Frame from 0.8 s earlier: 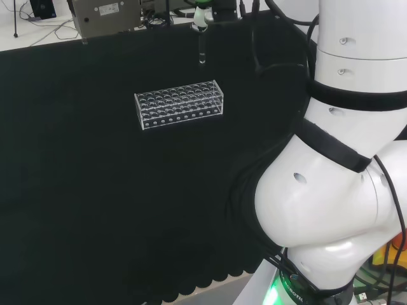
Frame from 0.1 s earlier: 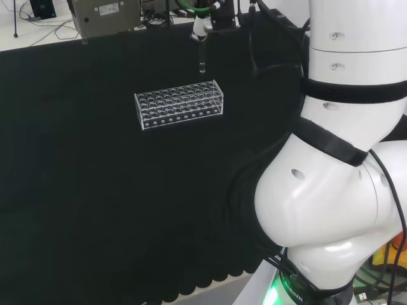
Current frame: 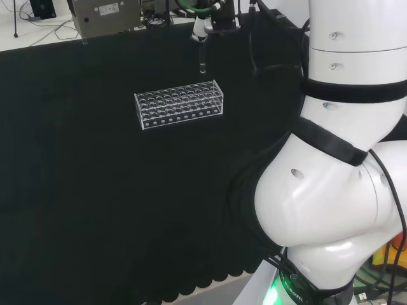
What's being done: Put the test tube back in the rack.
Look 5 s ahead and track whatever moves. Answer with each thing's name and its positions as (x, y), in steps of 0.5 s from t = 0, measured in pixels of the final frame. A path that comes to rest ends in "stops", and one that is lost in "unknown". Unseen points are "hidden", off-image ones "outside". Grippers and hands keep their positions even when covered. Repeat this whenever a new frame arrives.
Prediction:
clear glass test tube: (202, 53) (204, 58) (205, 62) (207, 66) (206, 67) (206, 70) (206, 72) (206, 78) (206, 83) (207, 86) (207, 88)
robot's hand: (198, 37) (202, 46) (203, 52) (203, 54) (201, 57) (201, 59) (202, 61) (202, 68) (201, 73) (201, 78) (201, 82)

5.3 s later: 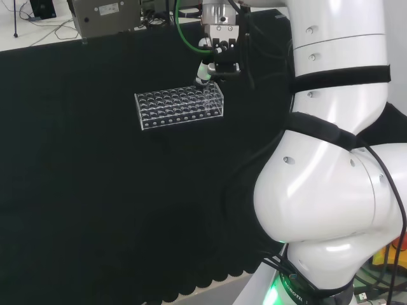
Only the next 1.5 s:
robot's hand: (201, 83) (204, 84) (202, 74) (199, 46)

